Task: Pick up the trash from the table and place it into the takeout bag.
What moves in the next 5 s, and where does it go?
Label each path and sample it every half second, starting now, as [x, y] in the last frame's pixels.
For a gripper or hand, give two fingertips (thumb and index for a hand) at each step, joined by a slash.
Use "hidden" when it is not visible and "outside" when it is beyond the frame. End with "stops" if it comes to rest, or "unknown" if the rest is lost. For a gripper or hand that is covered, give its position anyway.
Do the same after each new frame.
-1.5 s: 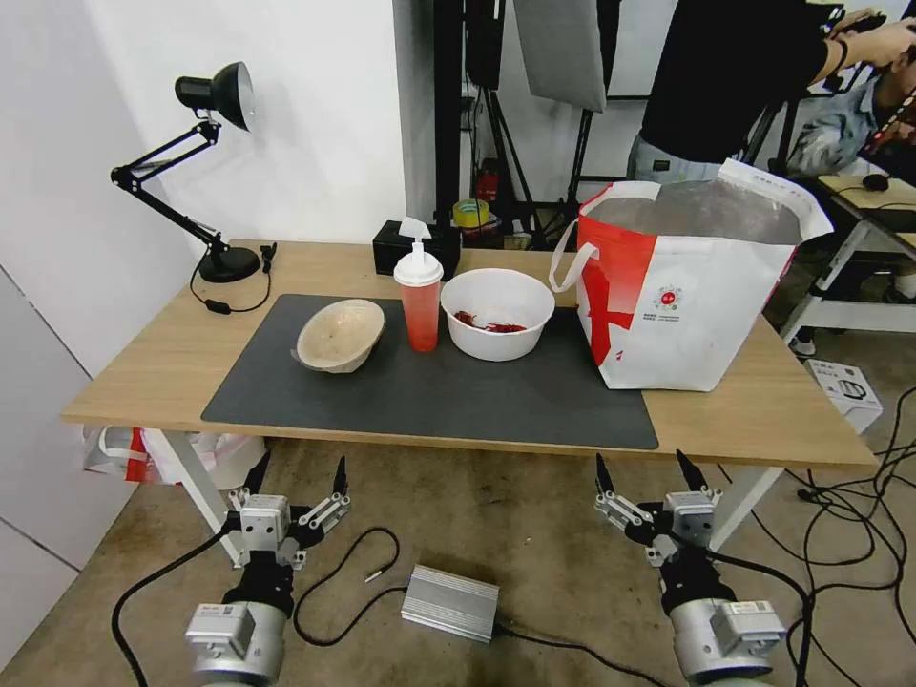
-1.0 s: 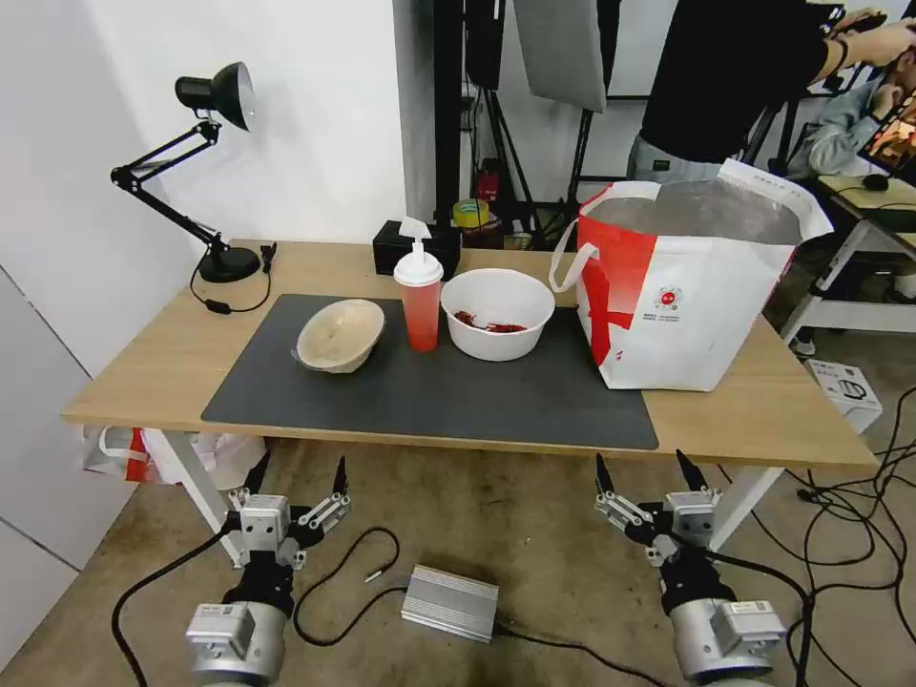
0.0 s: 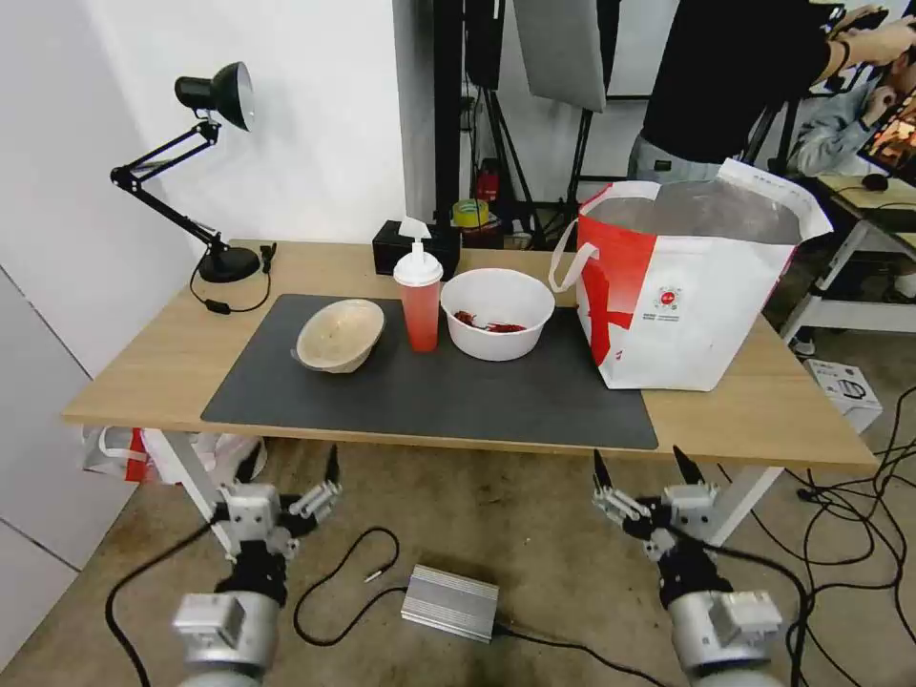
robot's left gripper: [256, 447]/[335, 447] [213, 403]/[294, 388] [226, 416]/[304, 401] stops
robot's right gripper: [674, 448]/[597, 452] [641, 410]/[567, 419] [617, 413]/[545, 429] [605, 390]/[534, 409] [594, 366]/[525, 388] [581, 333]/[517, 356] [570, 321]/[511, 344] [554, 312]/[498, 336] [536, 289]/[481, 316] [523, 287]/[472, 314] [518, 277]/[468, 304]

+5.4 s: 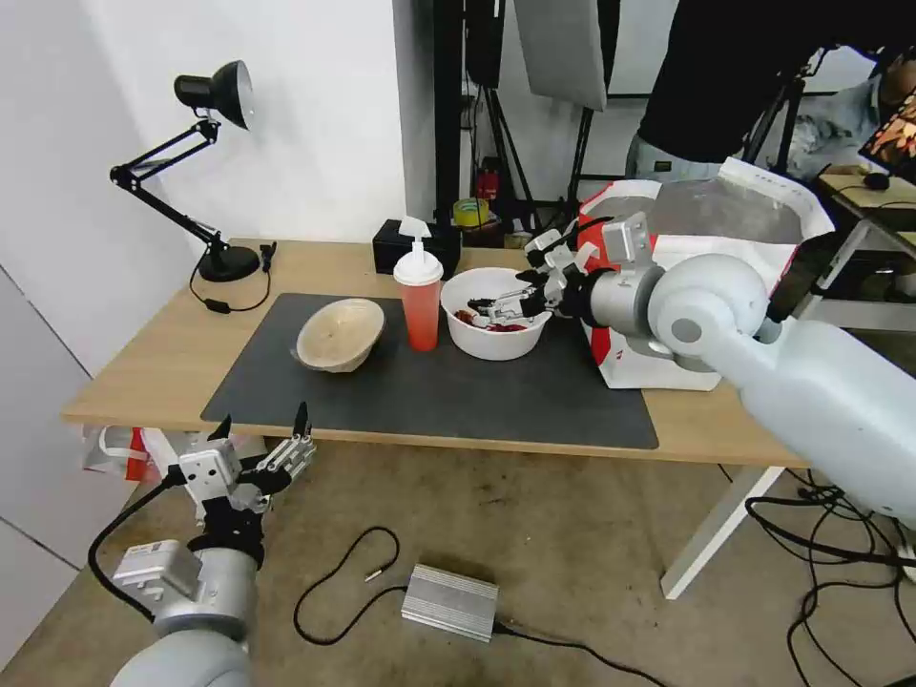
robot's right gripper: [519, 276]/[471, 304] [513, 277]/[466, 304] [502, 285]/[457, 312] [496, 286]/[452, 314] [499, 293]/[456, 320] [497, 294]/[455, 320] [488, 296]/[447, 323] [484, 303]/[444, 330] [493, 305]/[454, 333] [502, 306]/[464, 333] [504, 306]/[466, 332]

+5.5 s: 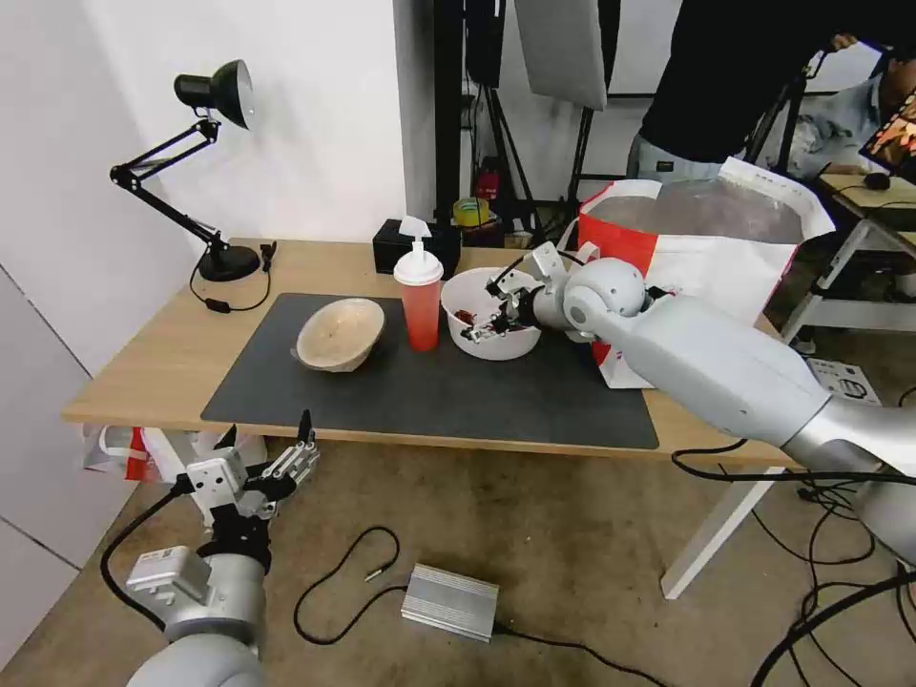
white plastic bowl with food scraps: [497, 313] [497, 313] [497, 313] [497, 313] [503, 319] [511, 322] [517, 319] [524, 313] [525, 295] [514, 274] [507, 252]
robot's right gripper: [501, 308]/[463, 334] [497, 313]/[460, 339] [491, 316]/[455, 344] [493, 320]/[460, 345] [480, 332]/[464, 345] [465, 342]/[465, 342] [466, 333]/[466, 334] [480, 321]/[480, 321] [481, 301]/[481, 301] [467, 273]/[467, 273] [460, 248]/[460, 248]

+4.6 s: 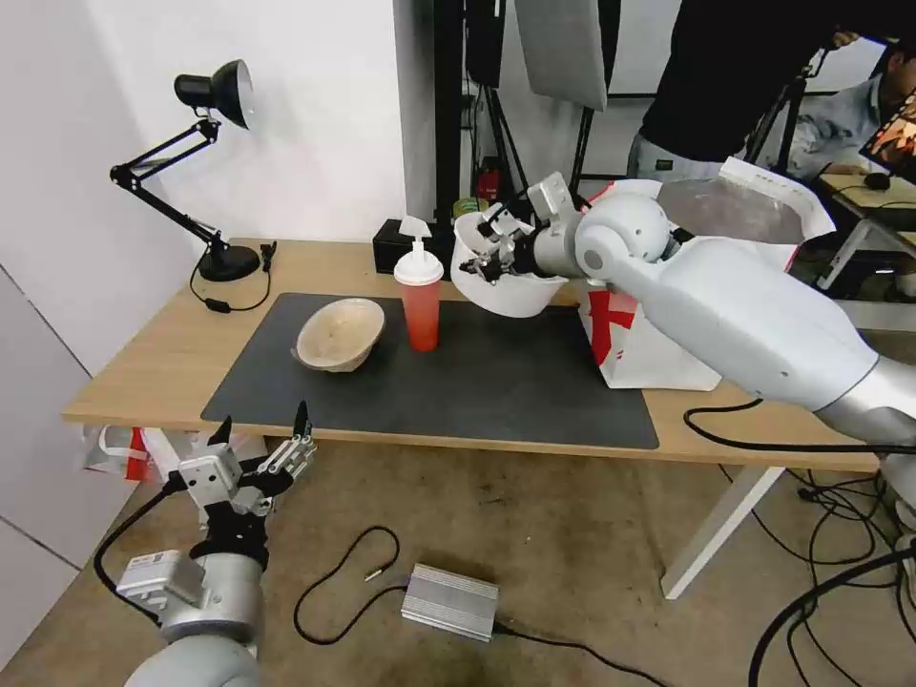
white plastic bowl with food scraps: [511, 268] [506, 246] [498, 227] [484, 215] [472, 194] [469, 175] [474, 156] [488, 142] [508, 133] [557, 139] [607, 150]
robot's left gripper: [227, 424]/[304, 405] [220, 428]/[299, 407] [219, 428]/[296, 406] [221, 428]/[298, 406] [220, 429]/[297, 406] [219, 428]/[296, 406] [213, 431]/[291, 408] [207, 430]/[286, 407] [211, 429]/[290, 406] [213, 429]/[291, 406] [218, 429]/[296, 406]
robot's right gripper: [463, 266]/[463, 266] [460, 242]/[459, 242] [451, 221]/[451, 221] [431, 207]/[431, 207] [418, 186]/[418, 186] [414, 162]/[414, 162] [415, 134]/[414, 134] [432, 117]/[432, 117] [461, 117]/[460, 117] [512, 120]/[512, 120] [563, 128]/[563, 128]

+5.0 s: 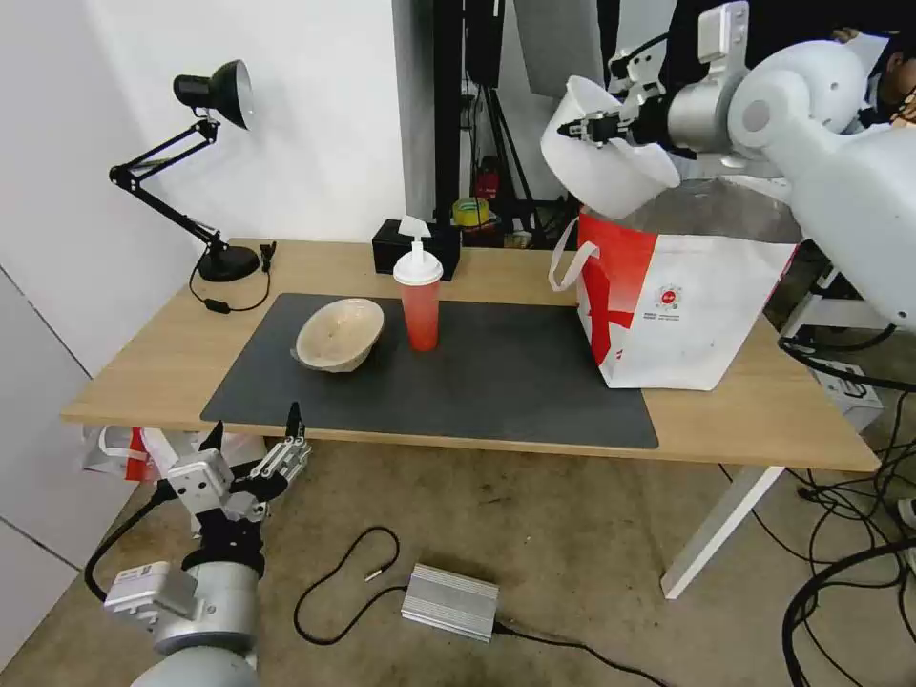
white plastic bowl with food scraps: [607, 150] [631, 163] [656, 175] [667, 196] [658, 217] hidden hidden hidden hidden hidden hidden
robot's right gripper: [563, 128]/[563, 128] [593, 133]/[593, 133] [618, 147]/[618, 147] [627, 173]/[627, 173] [615, 193]/[615, 193] [619, 201]/[605, 203] [642, 194]/[600, 201] [651, 191]/[601, 200] [655, 176]/[600, 190] [672, 154]/[612, 166] [699, 164]/[630, 183]

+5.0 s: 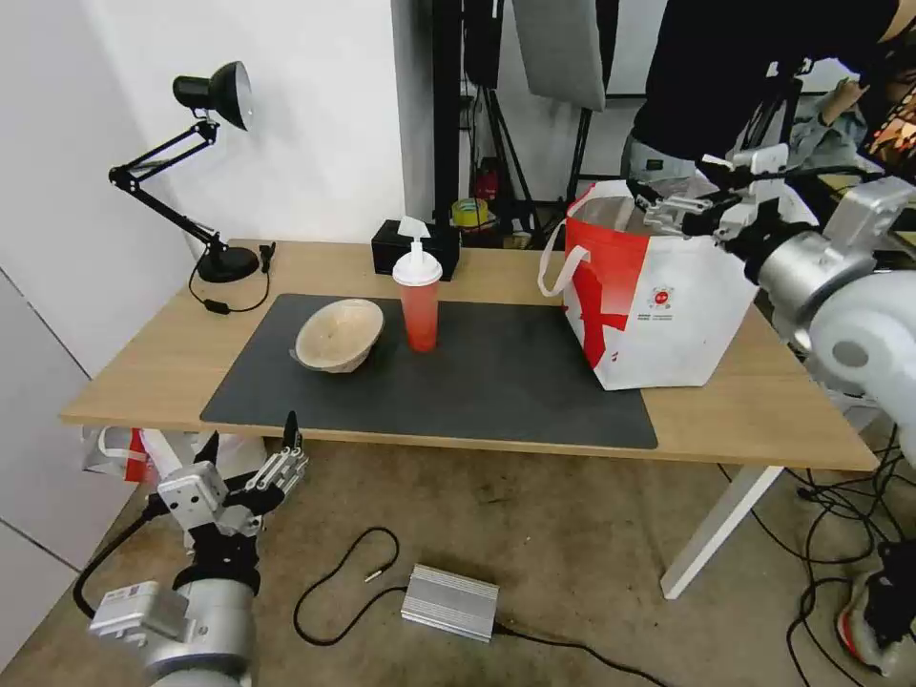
hand on the right: outside outside outside outside outside [906, 11]/[914, 27] [901, 17]/[913, 33] [894, 26]/[909, 43] [890, 33]/[904, 50] [887, 34]/[900, 54] [884, 34]/[897, 54]
robot's right gripper: [699, 164]/[630, 183] [692, 198]/[622, 209] [684, 221]/[613, 229] [682, 260]/[612, 264] [662, 293]/[591, 297] [645, 327]/[574, 332] [633, 382]/[561, 387] [646, 406]/[570, 410] [655, 422]/[578, 425] [652, 435]/[576, 439] [653, 452]/[575, 454]

